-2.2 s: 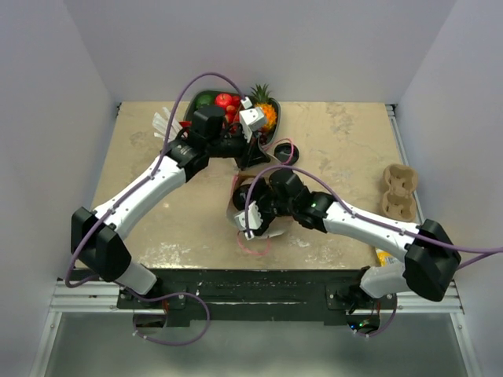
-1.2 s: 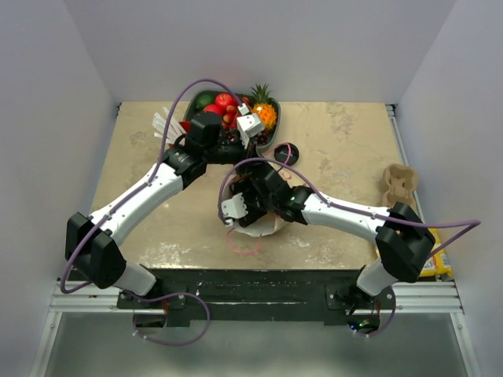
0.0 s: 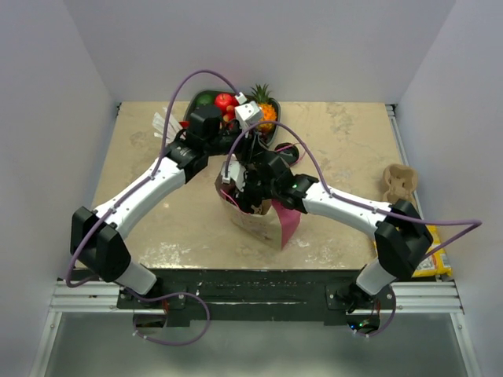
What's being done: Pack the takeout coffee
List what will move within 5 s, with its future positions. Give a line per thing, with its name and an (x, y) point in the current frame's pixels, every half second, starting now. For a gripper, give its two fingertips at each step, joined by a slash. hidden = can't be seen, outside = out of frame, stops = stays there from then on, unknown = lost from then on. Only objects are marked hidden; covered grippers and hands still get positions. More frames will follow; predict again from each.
white wrapped straw: (173, 133) (173, 133) (173, 133) (173, 133) (173, 133) (173, 133) (173, 133) (173, 133) (173, 133) (172, 132) (166, 119)
robot's left gripper: (268, 150)/(272, 155) (269, 145)/(274, 154) (269, 142)/(277, 154) (269, 135)/(279, 150) (235, 107)/(250, 124) (196, 95)/(216, 108) (157, 105)/(167, 106) (151, 99)/(157, 100) (152, 109)/(157, 110) (161, 114)/(161, 114) (146, 84)/(146, 84)
robot's right gripper: (235, 208)/(241, 185) (234, 209)/(240, 187) (239, 215)/(246, 189) (243, 218)/(247, 191) (252, 203)/(261, 175) (253, 191)/(264, 161) (265, 128)/(290, 100) (275, 118)/(302, 93) stops

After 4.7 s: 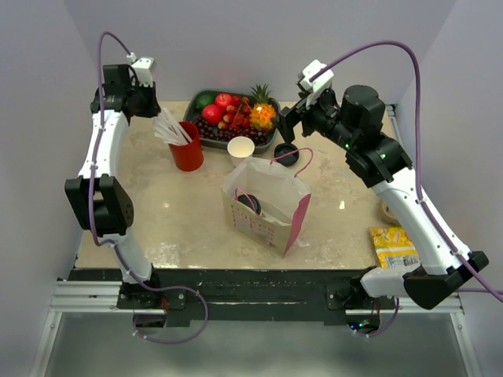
white wrapped straw: (172, 131) (162, 111) (168, 120) (166, 127) (161, 130) (167, 134) (168, 135) (169, 137) (148, 98) (208, 111) (263, 141)
robot's left gripper: (159, 109)/(159, 109) (139, 74)/(139, 74) (154, 93)/(154, 93) (161, 100)/(161, 100) (121, 106)/(132, 106) (149, 128)/(157, 127) (158, 134)/(166, 133) (162, 144)/(162, 144) (151, 138)/(151, 138) (184, 125)/(184, 125) (222, 131)/(222, 131)
robot's right gripper: (272, 117)/(299, 93) (273, 116)/(300, 92) (274, 123)/(300, 99) (275, 126)/(301, 103) (274, 125)/(300, 102) (271, 133)/(295, 112) (270, 133)/(293, 113) (274, 125)/(299, 107) (274, 122)/(299, 104) (282, 121)/(309, 104) (309, 110)/(340, 98)

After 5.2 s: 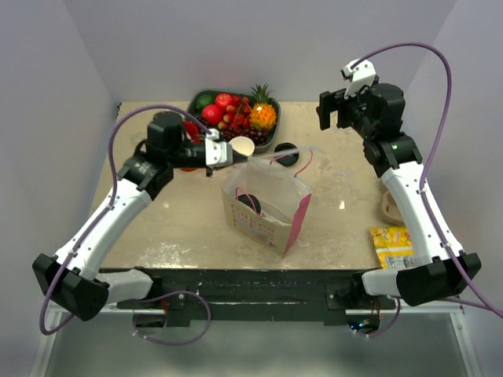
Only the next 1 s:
white wrapped straw: (280, 154) (285, 189) (274, 207)
robot's left gripper: (248, 158)/(248, 158) (263, 166)/(264, 179) (249, 123)/(259, 149)

